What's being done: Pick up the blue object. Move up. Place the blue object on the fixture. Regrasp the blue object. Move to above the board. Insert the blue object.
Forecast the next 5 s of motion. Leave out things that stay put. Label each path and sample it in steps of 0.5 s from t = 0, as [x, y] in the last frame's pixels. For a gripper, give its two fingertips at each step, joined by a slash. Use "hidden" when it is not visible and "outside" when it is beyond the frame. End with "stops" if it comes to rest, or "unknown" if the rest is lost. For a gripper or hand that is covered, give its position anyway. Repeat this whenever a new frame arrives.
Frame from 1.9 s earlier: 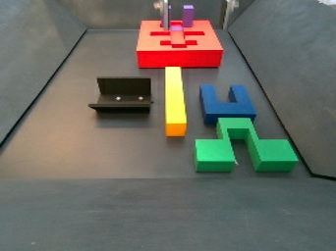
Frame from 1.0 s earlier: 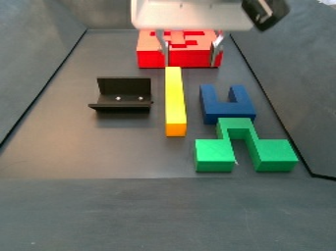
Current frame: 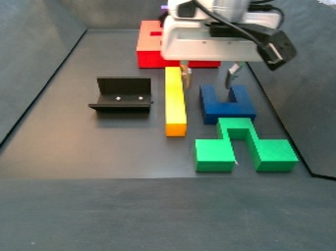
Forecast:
blue U-shaped block: [227, 105] [227, 105] [227, 105] [231, 105] [232, 105] [233, 105] [234, 105] [236, 87] [229, 71] [219, 38] [207, 32]
gripper: [188, 85]/[224, 87] [190, 89]/[225, 90] [191, 92]/[226, 94] [198, 93]/[220, 94] [200, 92]/[215, 93] [202, 93]/[217, 93] [202, 92]/[218, 93] [205, 74]/[222, 75] [193, 58]/[211, 59] [183, 26]/[203, 25] [175, 12]/[194, 14]

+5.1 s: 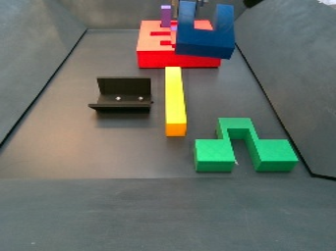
blue U-shaped block: [205, 32] [196, 31] [180, 30] [167, 30] [157, 32] [148, 34] [142, 37] [137, 51] [132, 62] [127, 72] [123, 75]
gripper: [174, 13]/[193, 15] [166, 12]/[185, 14] [151, 9]/[170, 12] [138, 6]/[157, 9] [126, 7]/[145, 10] [121, 16]/[139, 17] [115, 20]/[133, 21] [110, 32]/[128, 32] [106, 49]/[123, 50] [101, 53]/[119, 54] [96, 54]/[114, 56]

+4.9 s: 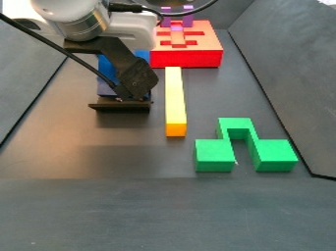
blue U-shaped block: [123, 74] [120, 79] [117, 82] [120, 84] stops
gripper: [98, 54]/[115, 56] [94, 60]/[111, 61] [91, 62]/[109, 64] [95, 65]/[112, 66] [85, 65]/[123, 67] [83, 67]/[121, 69] [78, 63]/[117, 66] [73, 58]/[113, 62] [70, 64]/[109, 68] [70, 66]/[109, 69] [75, 61]/[113, 64]

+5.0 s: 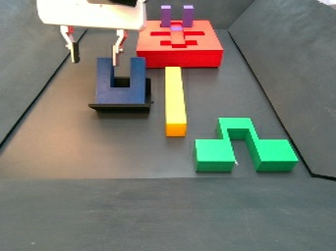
blue U-shaped block: [121, 82] [121, 82] [121, 82] [121, 82] [121, 82] [121, 82] [121, 82] [121, 82] [118, 81] [118, 79] [116, 61]
gripper: [75, 61]/[113, 64] [79, 60]/[116, 62] [80, 62]/[117, 64] [81, 63]/[119, 64] [83, 67]/[120, 68] [84, 70]/[121, 71] [83, 69]/[120, 71] [83, 70]/[120, 71] [94, 71]/[110, 72] [94, 68]/[110, 69] [95, 67]/[112, 68]

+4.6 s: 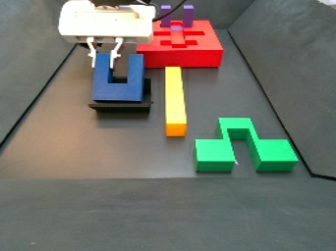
blue U-shaped block: [118, 79] [115, 57] [112, 35] [104, 1] hidden hidden hidden hidden hidden hidden hidden
gripper: [94, 68]/[111, 69] [96, 68]/[112, 68] [94, 61]/[111, 61] outside outside outside outside outside outside outside [149, 12]/[163, 12]

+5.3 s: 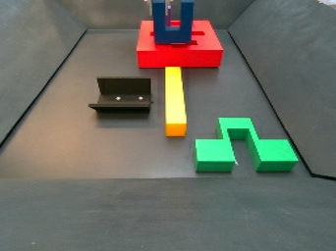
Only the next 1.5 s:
blue U-shaped block: [173, 22] [177, 23] [180, 26] [181, 30]
gripper: [150, 13]/[164, 13] [156, 13]/[170, 13] [158, 15]/[172, 16] [159, 25]/[172, 25]

